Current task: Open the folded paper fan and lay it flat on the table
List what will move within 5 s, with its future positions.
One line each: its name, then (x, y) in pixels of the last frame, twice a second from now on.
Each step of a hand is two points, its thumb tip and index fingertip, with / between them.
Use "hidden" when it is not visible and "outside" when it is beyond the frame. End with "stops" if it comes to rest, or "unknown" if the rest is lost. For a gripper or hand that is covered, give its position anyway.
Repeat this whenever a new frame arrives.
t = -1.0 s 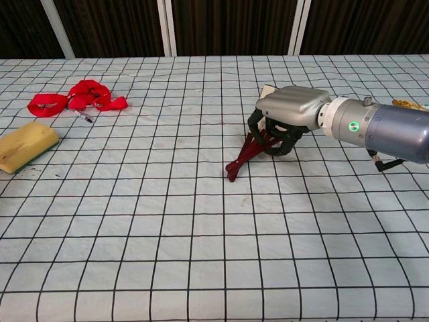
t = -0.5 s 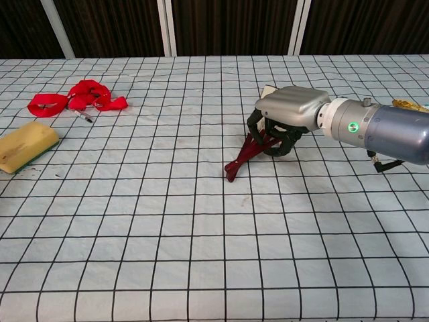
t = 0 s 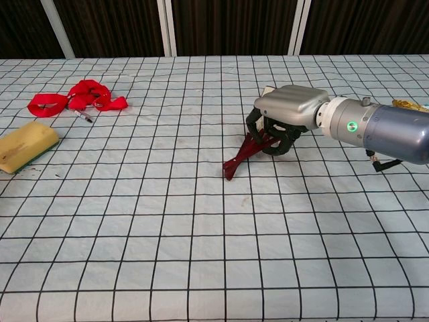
paper folding fan: (273, 123) (268, 118) (235, 80) (190, 66) (203, 44) (191, 28) (184, 17) (175, 12) (176, 9) (195, 6) (235, 16)
left robot hand: outside outside outside outside (36, 44)/(40, 0) (80, 60)/(84, 17) (110, 58)/(109, 25) (139, 54)/(136, 30) (139, 42)/(129, 27) (124, 26)/(112, 14) (123, 20)/(110, 9)
right robot hand: (263, 150)/(260, 142) (250, 134)/(247, 127) (225, 70)/(220, 64) (214, 23)/(211, 10) (210, 0)/(207, 0) outside outside outside outside outside outside

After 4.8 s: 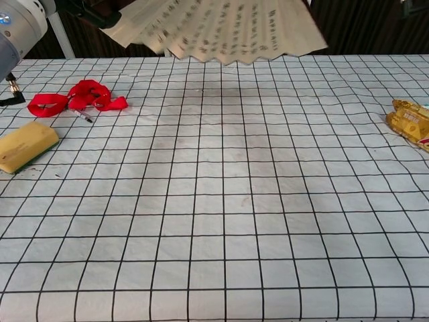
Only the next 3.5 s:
paper folding fan: (218, 7) (261, 30) (289, 44) (309, 68) (312, 92) (318, 122) (324, 135) (324, 135)
left robot hand: (120, 15)/(107, 5) (128, 27)/(115, 15) (130, 46)/(122, 29) (124, 69)/(120, 60) (115, 85)/(114, 76) (97, 97)/(100, 65) outside outside
right robot hand: outside outside outside (369, 48)/(364, 24) (374, 75)/(371, 60) (387, 138)/(363, 89) outside outside

